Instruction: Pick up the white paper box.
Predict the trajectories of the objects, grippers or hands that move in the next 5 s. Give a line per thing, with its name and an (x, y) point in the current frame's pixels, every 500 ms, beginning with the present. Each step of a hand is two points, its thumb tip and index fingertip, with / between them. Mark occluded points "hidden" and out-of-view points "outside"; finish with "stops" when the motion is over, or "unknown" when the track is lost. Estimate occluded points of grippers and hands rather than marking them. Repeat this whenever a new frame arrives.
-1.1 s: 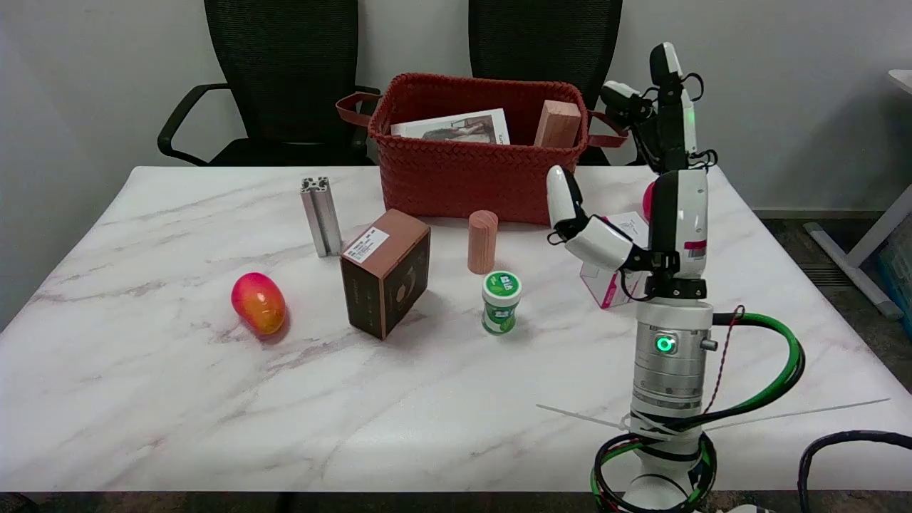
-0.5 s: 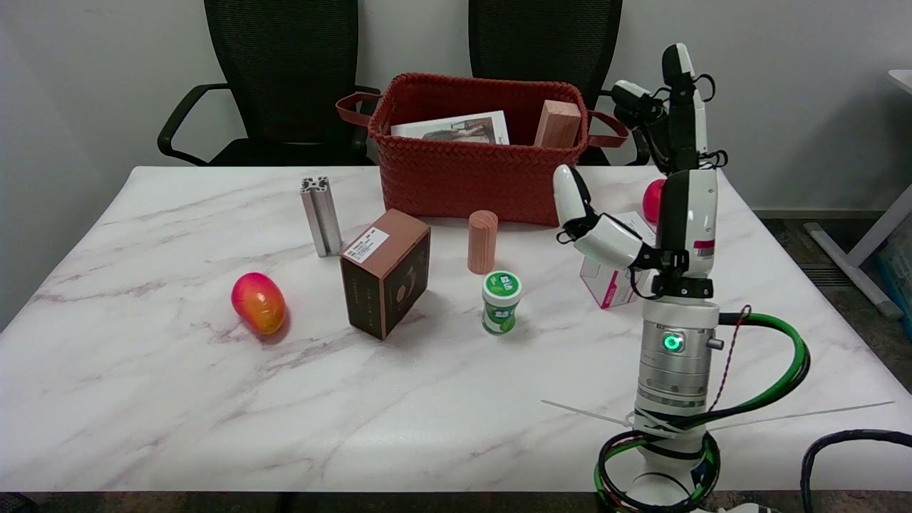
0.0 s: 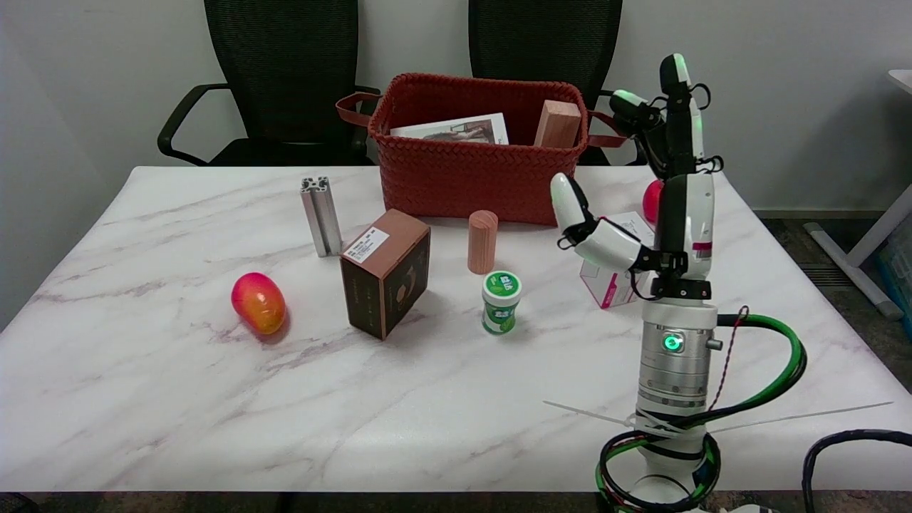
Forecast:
five-fingered robot hand: (559, 175)/(671, 56) (530, 212)/(665, 77) (524, 221)/(650, 92) (537, 222)/(647, 113) (556, 241)/(680, 145) (563, 270)/(711, 175) (582, 274)/(730, 198) (603, 251)/(734, 211) (597, 240)/(717, 213) (580, 242)/(690, 217) (575, 249)/(685, 222)

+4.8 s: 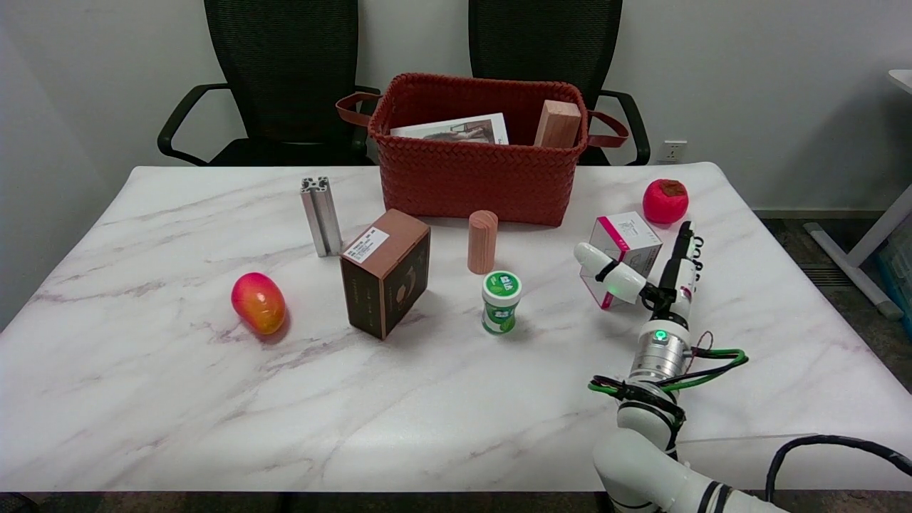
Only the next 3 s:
white and pink paper box: (621, 258) (621, 258) (621, 258) (621, 258) (617, 266) (612, 263) (604, 242)
five-fingered robot hand: (576, 248)/(687, 221) (574, 249)/(681, 224) (573, 246)/(676, 223) (575, 243)/(671, 223) (576, 239)/(658, 245) (575, 231)/(651, 245) (566, 211)/(646, 222)

